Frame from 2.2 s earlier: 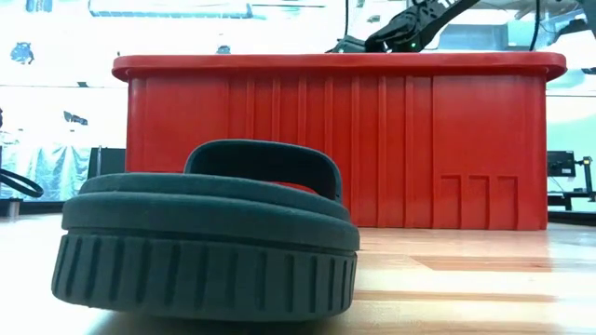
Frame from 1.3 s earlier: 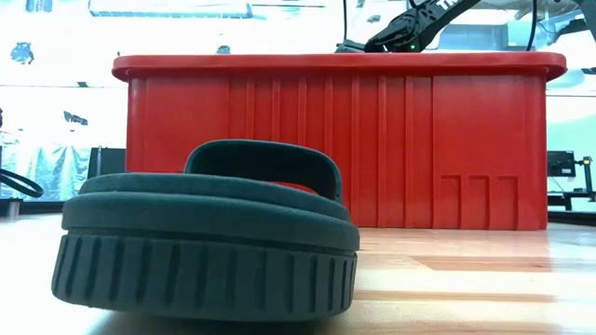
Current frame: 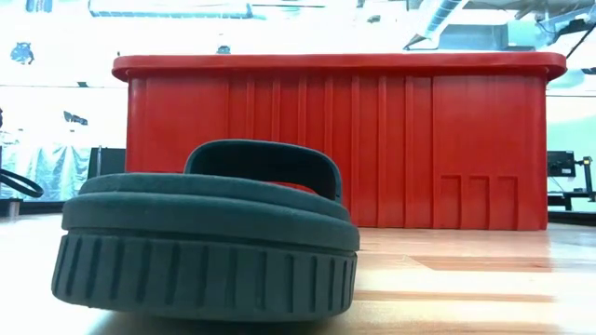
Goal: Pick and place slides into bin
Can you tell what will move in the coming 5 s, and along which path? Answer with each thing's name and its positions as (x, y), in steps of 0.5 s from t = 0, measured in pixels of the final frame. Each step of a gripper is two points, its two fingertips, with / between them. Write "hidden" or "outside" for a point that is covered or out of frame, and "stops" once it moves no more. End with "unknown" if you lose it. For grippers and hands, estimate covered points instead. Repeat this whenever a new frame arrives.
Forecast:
dark slide sandal: (210, 235) (210, 235) (210, 235) (210, 235) (210, 235) (188, 234) (208, 219) (240, 227) (304, 213) (345, 119) (381, 53)
robot's right gripper: outside outside outside outside (332, 26)/(347, 61) (300, 132)/(323, 142) (279, 174)/(308, 171) (286, 174)/(310, 168) (293, 179)/(296, 178) (332, 150)/(332, 150) (383, 35)/(383, 35)

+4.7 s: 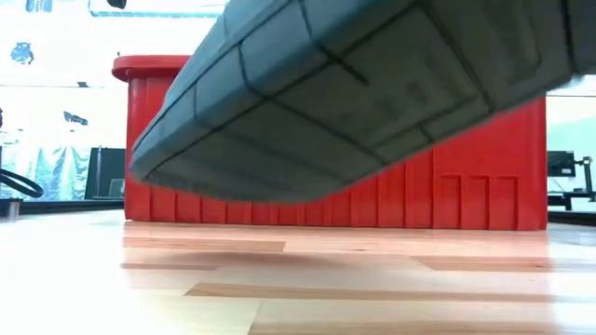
dark slide sandal: (359, 74) (396, 39) (386, 26) (376, 13) (368, 3) hidden hidden hidden hidden hidden hidden
robot's right gripper: (342, 94)/(342, 94) (409, 10)/(409, 10) outside outside (370, 20)/(370, 20) (419, 68)/(419, 68) (430, 114)/(430, 114) (425, 141)/(425, 141) (425, 158)/(425, 158) (423, 160)/(424, 159) (421, 162)/(422, 161)

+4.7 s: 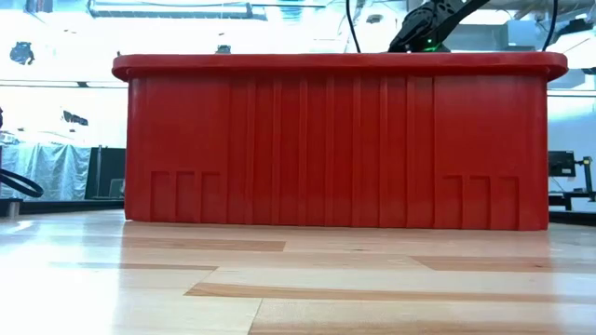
robot's right gripper: (421, 163)/(422, 162) (421, 161)/(422, 160) (417, 160)/(418, 160) (415, 162)/(419, 160) (412, 163)/(418, 159) (409, 162)/(413, 159) (412, 161)/(412, 161) (403, 156)/(403, 156) (402, 153)/(402, 153) (404, 157)/(404, 157) (407, 164)/(408, 162)

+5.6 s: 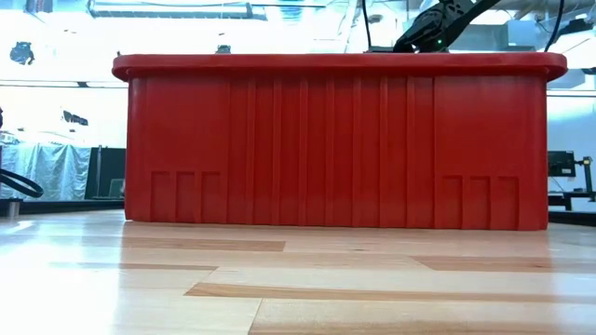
robot's right gripper: (404, 166)/(407, 162) (406, 165)/(409, 157) (392, 134)/(395, 129) outside outside outside outside outside outside outside outside

